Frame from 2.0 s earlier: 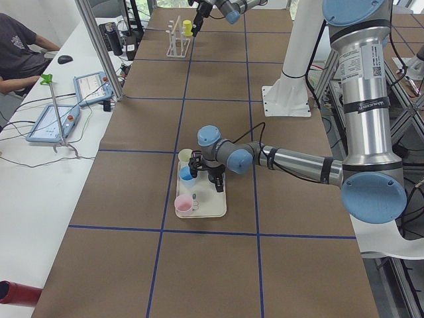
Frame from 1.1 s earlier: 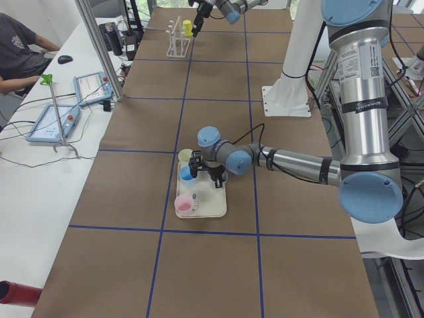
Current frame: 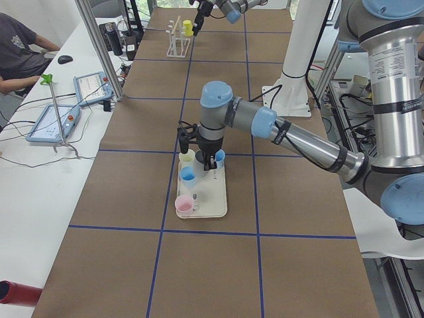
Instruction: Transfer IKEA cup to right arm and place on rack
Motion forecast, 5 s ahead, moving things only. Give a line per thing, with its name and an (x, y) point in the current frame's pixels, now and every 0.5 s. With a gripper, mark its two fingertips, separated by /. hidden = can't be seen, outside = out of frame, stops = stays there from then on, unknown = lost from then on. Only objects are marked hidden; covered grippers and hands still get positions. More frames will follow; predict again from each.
grey cup: (201, 162) (180, 131) (176, 105) (178, 79) (179, 65) (183, 60) (192, 57) (194, 51) (197, 45) (199, 40) (199, 38)
robot's left gripper: (203, 165)/(203, 164) (185, 129)/(184, 128) (184, 109)/(183, 108) (186, 85)/(186, 84) (187, 70)/(186, 69) (190, 69)/(190, 68) (202, 59)/(201, 58) (205, 52)/(205, 51) (204, 49)/(204, 48) (204, 46)/(204, 46) (205, 44)/(205, 44)
robot's right gripper: (194, 32)/(195, 36) (194, 30)/(195, 35) (194, 30)/(195, 35) (192, 27)/(195, 34) (188, 26)/(192, 36) (191, 26)/(195, 39) (189, 28)/(195, 42) (189, 29)/(195, 43) stops

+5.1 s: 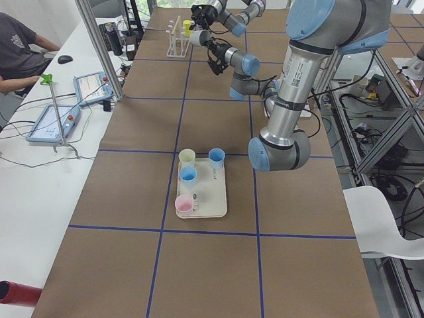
grey cup: (199, 38) (200, 37) (200, 37) (193, 33) (184, 28) (174, 22) (173, 17) (177, 11) (179, 11) (181, 15) (183, 19)
robot's left gripper: (205, 44)/(205, 44) (206, 43)/(205, 43) (205, 44)/(205, 43) (206, 46)/(202, 39) (209, 54)/(202, 40) (209, 64)/(202, 49) (207, 90)/(203, 73) (206, 102)/(202, 85) (208, 105)/(204, 88) stops
robot's right gripper: (191, 31)/(198, 45) (192, 32)/(199, 46) (192, 33)/(199, 46) (193, 36)/(198, 46) (182, 28)/(187, 38) (168, 22)/(171, 28) (165, 11)/(166, 12) (173, 8)/(175, 4) (178, 18)/(180, 13) stops

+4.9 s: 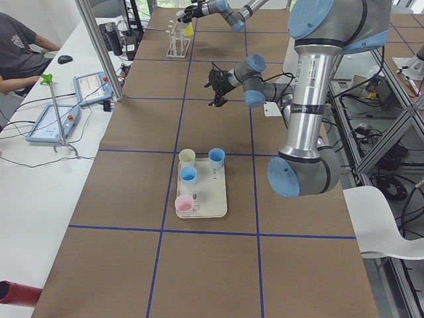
grey cup: (183, 19) (183, 22) (184, 25) (185, 29) (186, 32) stops
robot's left gripper: (209, 105)/(205, 88) (209, 105)/(205, 88) (209, 105)/(205, 89) (209, 105)/(205, 88) (209, 105)/(205, 88) (206, 121)/(202, 106) (221, 154)/(217, 139) (221, 161)/(215, 146) (223, 166)/(217, 152) (224, 170)/(219, 157) (223, 170)/(220, 160)
robot's right gripper: (178, 21)/(180, 15) (178, 22)/(180, 16) (179, 26)/(181, 19) (180, 28)/(182, 20) (180, 26)/(182, 17) (182, 23)/(182, 17) (187, 26)/(188, 27) (191, 33)/(193, 39) (192, 36)/(195, 42) stops

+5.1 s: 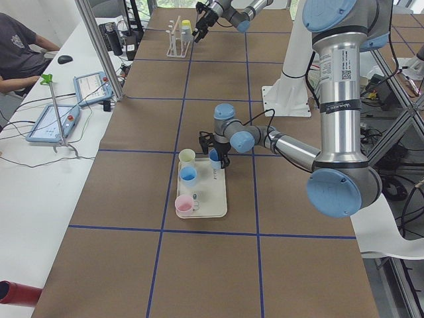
light blue cup: (217, 158) (218, 152) (214, 141) (199, 104) (192, 75) (198, 62) (204, 48) (209, 37) (208, 35) stops
robot's left gripper: (223, 169)/(220, 161) (224, 160)/(224, 159) (216, 137)/(216, 136) (198, 99)/(197, 98) (197, 78)/(197, 78) (205, 60)/(205, 59) (213, 50)/(213, 50) (213, 44)/(212, 44) (211, 42)/(211, 41) stops
robot's right gripper: (193, 37)/(196, 43) (193, 37)/(196, 43) (194, 36)/(196, 43) (195, 35)/(198, 43) (197, 32)/(200, 42) (199, 27)/(203, 40) stops

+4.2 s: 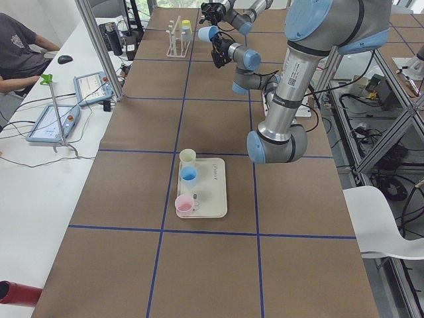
light blue cup: (208, 34) (208, 33) (208, 32) (209, 31) (210, 32) (209, 31) (206, 29) (198, 27) (183, 21) stops
robot's left gripper: (211, 40)/(211, 39) (211, 40)/(211, 39) (211, 38)/(211, 37) (212, 37)/(212, 37) (212, 37)/(212, 36) (214, 41)/(211, 32) (216, 45)/(211, 30) (215, 45)/(211, 30) (212, 61)/(211, 44) (205, 79)/(205, 63) (200, 88)/(199, 73)
robot's right gripper: (201, 25)/(206, 39) (201, 25)/(206, 40) (201, 26)/(206, 40) (201, 26)/(206, 40) (201, 26)/(207, 40) (203, 31)/(207, 42) (200, 29)/(204, 39) (187, 23)/(190, 34) (174, 17)/(176, 24) (168, 13)/(170, 14) (171, 20)/(173, 17)

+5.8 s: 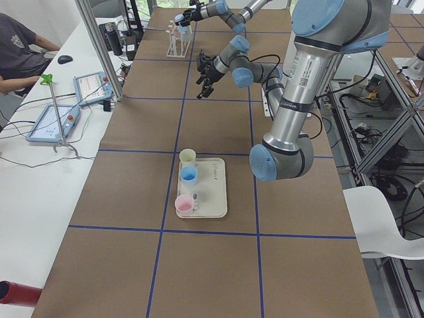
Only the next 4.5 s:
light blue cup: (182, 23) (182, 26) (183, 29) (184, 33) (185, 37) stops
robot's left gripper: (198, 99)/(197, 85) (198, 99)/(197, 86) (198, 99)/(197, 86) (198, 101)/(197, 88) (198, 103)/(197, 90) (195, 118)/(196, 105) (193, 156)/(197, 142) (181, 200)/(187, 181) (172, 222)/(178, 202) (175, 221)/(179, 201)
robot's right gripper: (176, 25)/(178, 19) (176, 27)/(178, 21) (176, 29)/(178, 23) (178, 33)/(179, 26) (177, 31)/(179, 22) (179, 23)/(180, 17) (184, 21)/(186, 24) (189, 26)/(193, 33) (192, 31)/(196, 39) (192, 32)/(196, 40)

